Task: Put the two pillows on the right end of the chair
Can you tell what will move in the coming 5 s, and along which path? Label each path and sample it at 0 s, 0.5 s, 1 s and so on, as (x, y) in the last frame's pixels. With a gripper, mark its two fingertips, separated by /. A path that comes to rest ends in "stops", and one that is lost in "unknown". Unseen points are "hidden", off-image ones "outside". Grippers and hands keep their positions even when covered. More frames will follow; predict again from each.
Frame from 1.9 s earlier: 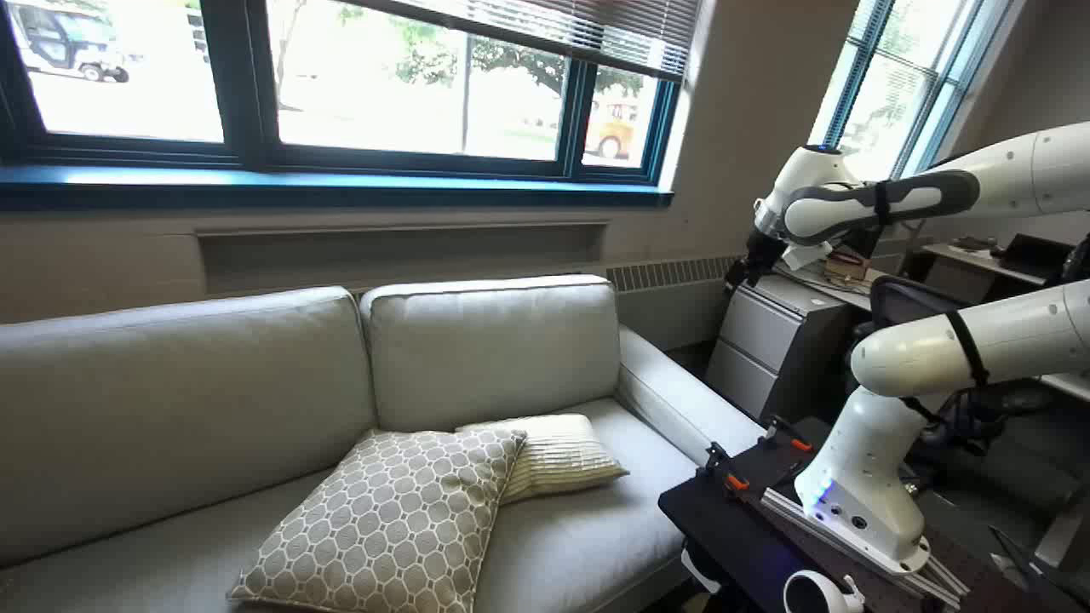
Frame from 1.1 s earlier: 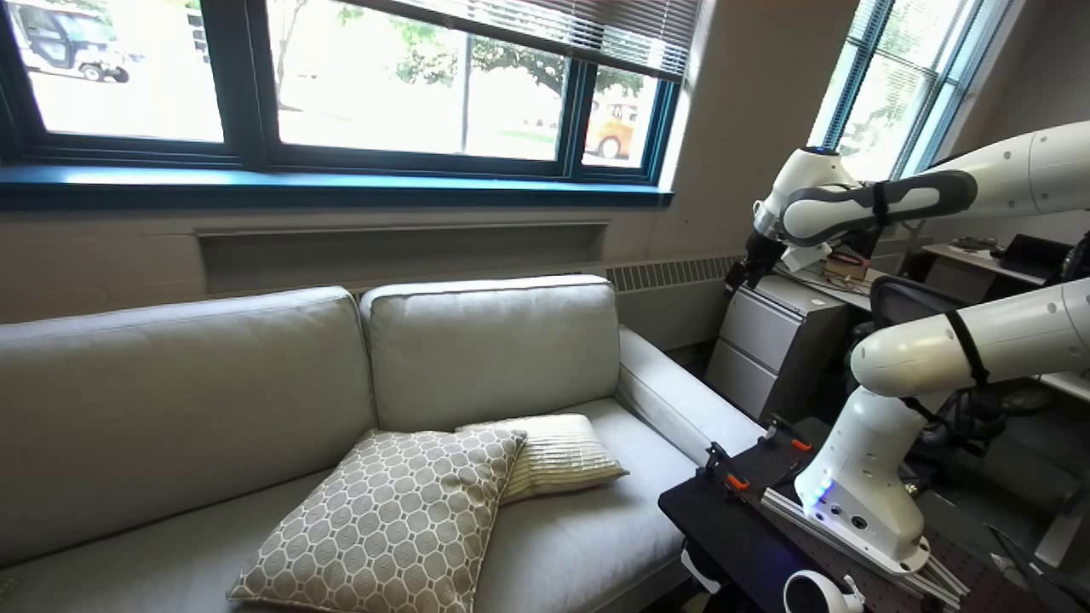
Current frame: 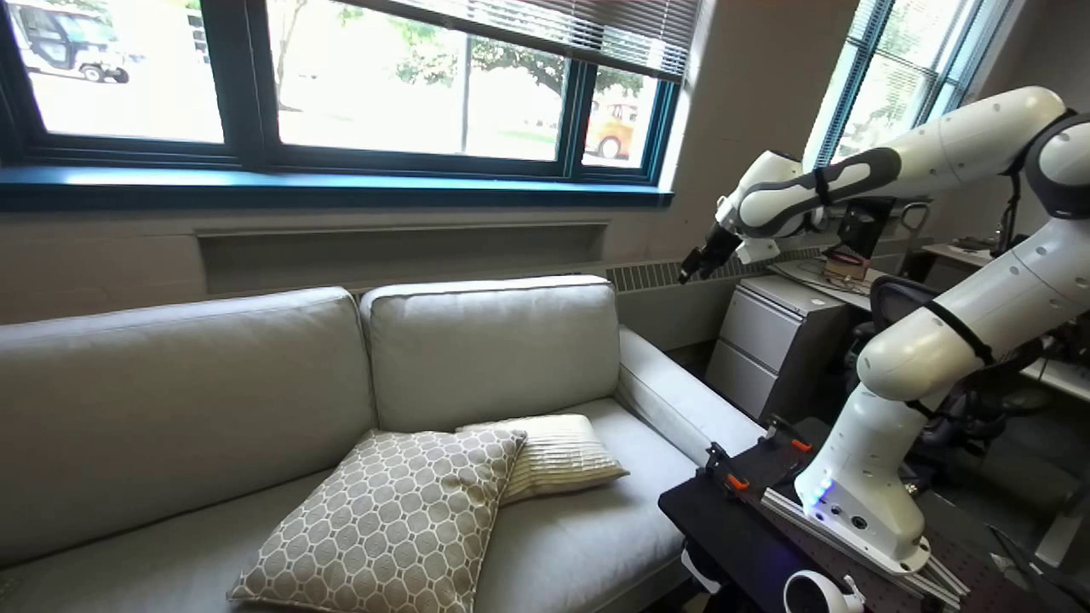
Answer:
gripper: (702, 277)/(681, 282) (656, 298)/(638, 298) (632, 320)/(615, 319) (623, 335)/(606, 336) (621, 335)/(604, 335) (599, 351)/(585, 350) (595, 384)/(583, 380) (595, 408)/(584, 399) (606, 421)/(592, 408) (607, 430)/(588, 417) (610, 441)/(585, 434)

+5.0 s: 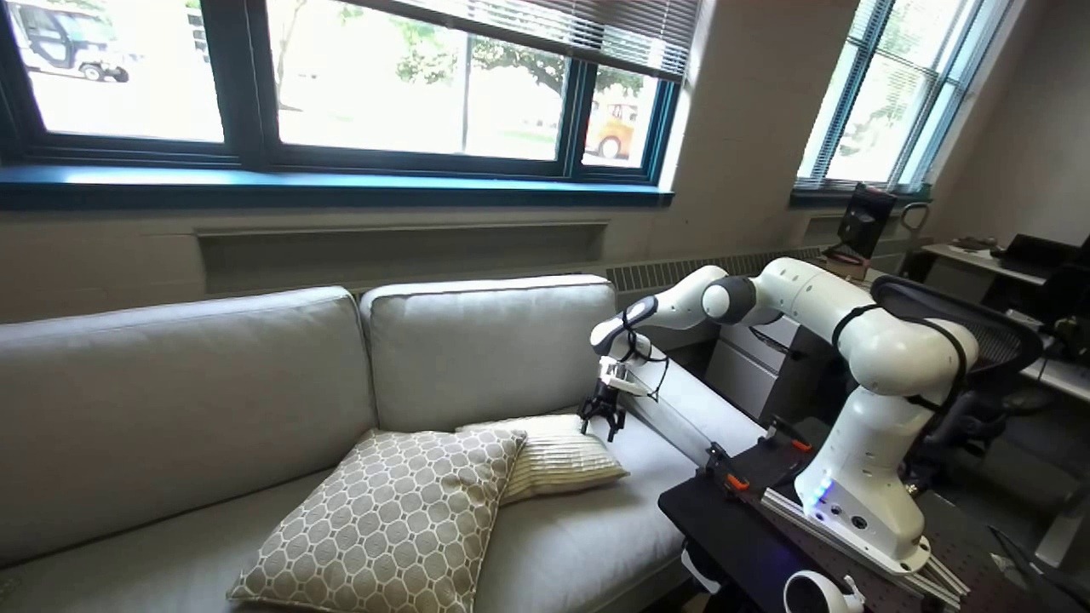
white striped pillow: (540, 456) (540, 456) (540, 456) (540, 454) (549, 445) (577, 426) (599, 410) (625, 396) (645, 399) (637, 413) (646, 423)
gripper: (610, 441)/(585, 434) (602, 446)/(581, 440) (593, 444)/(586, 441) (590, 437)/(589, 437) (594, 412)/(593, 412) (623, 390)/(622, 390) (637, 372)/(636, 372) (653, 356)/(653, 356) (679, 362)/(678, 362) (659, 404)/(659, 404) (645, 457)/(640, 452)

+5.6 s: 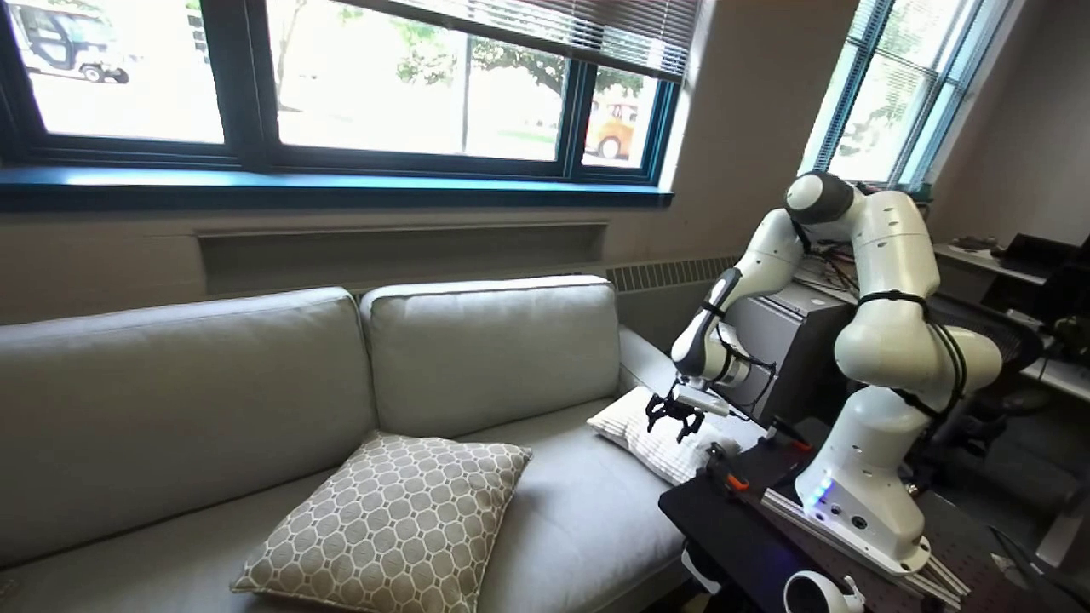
gripper: (677, 441)/(650, 432) (718, 401)/(689, 402) (704, 338)/(683, 344) (667, 339)/(653, 342) (649, 381)/(638, 379) (647, 412)/(633, 409) (668, 395)/(652, 392) (676, 386)/(659, 384) (670, 407)/(654, 404) (663, 413)/(653, 412) (652, 399)/(651, 399)

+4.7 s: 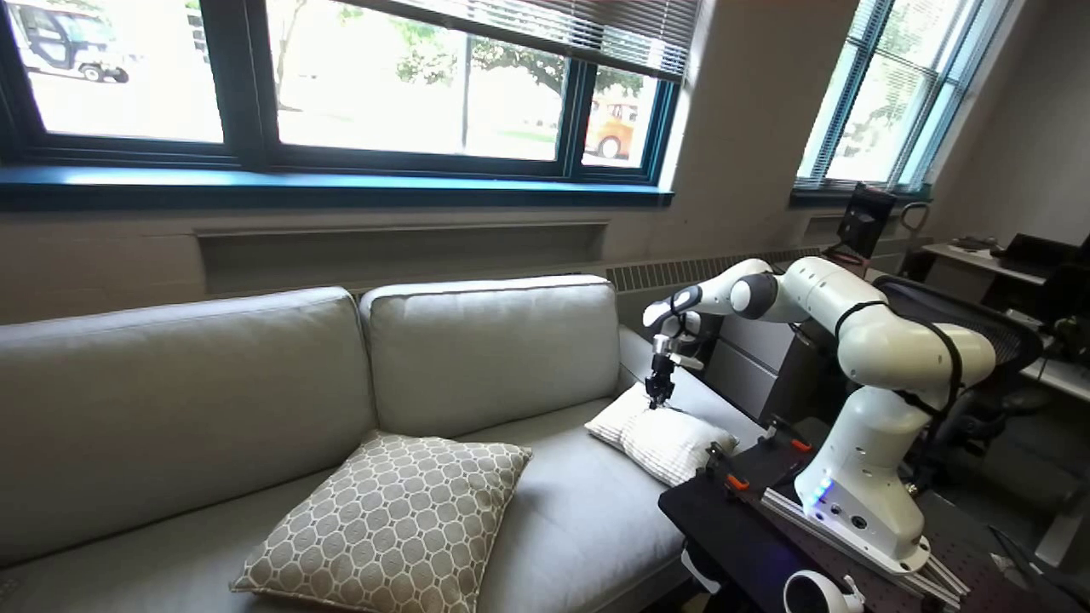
white striped pillow: (659, 436) (659, 432) (659, 431) (659, 431) (660, 431) (661, 433) (661, 433) (658, 432) (656, 427) (652, 417) (646, 401)
gripper: (660, 410)/(654, 410) (640, 381)/(638, 381) (632, 344)/(631, 344) (649, 364)/(638, 364) (663, 403)/(646, 402) (677, 412)/(660, 411) (687, 414)/(669, 414) (673, 417)/(665, 417) (665, 411)/(664, 411) (652, 386)/(651, 386) (645, 373)/(644, 373)

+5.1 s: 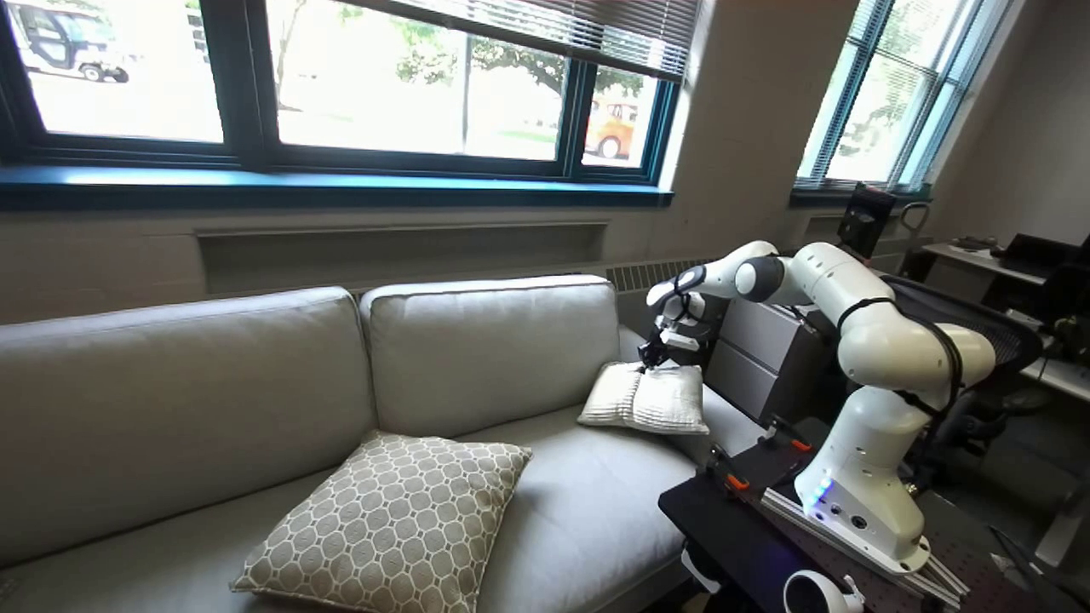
white striped pillow: (645, 398) (647, 405) (651, 410) (662, 410) (670, 409) (665, 412) (663, 410) (668, 401) (673, 393) (671, 388) (661, 403)
gripper: (646, 374)/(644, 374) (650, 388)/(648, 388) (654, 394)/(652, 394) (668, 402)/(667, 401) (676, 405)/(675, 404) (678, 399)/(676, 398) (672, 381)/(670, 380) (673, 371)/(671, 371) (679, 362)/(677, 362) (671, 354)/(669, 354) (663, 374)/(661, 374)

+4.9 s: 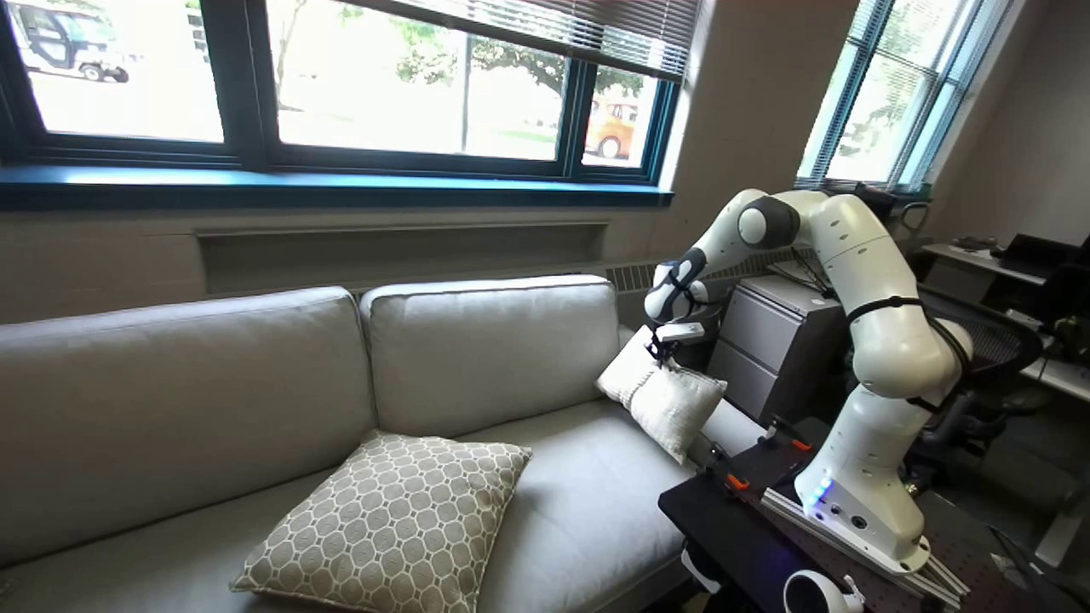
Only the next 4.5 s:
white striped pillow: (661, 395) (663, 414) stops
gripper: (663, 366)/(662, 366) (664, 390)/(663, 390) (670, 384)/(657, 387) (671, 368)/(647, 372) (621, 345)/(599, 346) (564, 349)/(545, 347) (563, 393)/(548, 390) (556, 433)/(538, 423) (545, 453)/(524, 438) (535, 468)/(513, 450)

